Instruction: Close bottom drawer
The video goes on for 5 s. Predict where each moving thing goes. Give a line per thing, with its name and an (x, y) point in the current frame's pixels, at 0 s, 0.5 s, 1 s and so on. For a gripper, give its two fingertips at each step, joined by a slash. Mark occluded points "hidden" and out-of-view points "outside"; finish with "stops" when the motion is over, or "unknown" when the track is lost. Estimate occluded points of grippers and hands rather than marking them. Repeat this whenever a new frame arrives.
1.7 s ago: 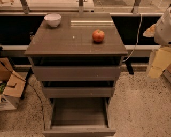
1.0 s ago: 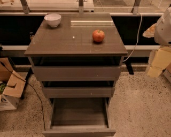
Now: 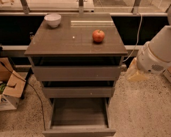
robot gripper: (126, 76)/(128, 79) (122, 84)/(124, 88) (120, 91)/(122, 94) (120, 93)/(122, 97) (118, 98)/(120, 102) (116, 104)/(117, 108) (113, 109)/(114, 113) (112, 114)/(114, 118) (112, 119)/(114, 122) (112, 120)/(113, 123) (108, 123)/(110, 125)

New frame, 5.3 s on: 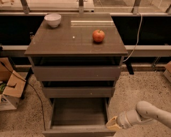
gray drawer: (79, 116) (79, 116) (79, 116) (79, 116) (79, 116) (79, 116) (79, 116) (79, 116) (79, 115) (79, 113) (80, 109)
robot gripper: (106, 125)/(107, 127) (105, 126)/(106, 128) (104, 126)/(105, 129) (104, 127)/(105, 129) (103, 128)/(104, 130) (103, 129)/(103, 131) (102, 130)/(102, 132) (101, 131)/(102, 133) (100, 132)/(101, 134) (99, 131)/(100, 133) (99, 128)/(99, 130)

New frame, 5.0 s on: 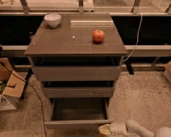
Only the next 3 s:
gray drawer: (80, 109) (80, 109) (79, 106) (80, 105) (80, 102) (80, 101) (80, 98)
robot gripper: (99, 128)/(99, 130) (97, 126)/(98, 128) (95, 123)/(96, 124) (94, 121)/(95, 122) (93, 117)/(94, 119) (92, 113)/(92, 115) (91, 110)/(91, 112)

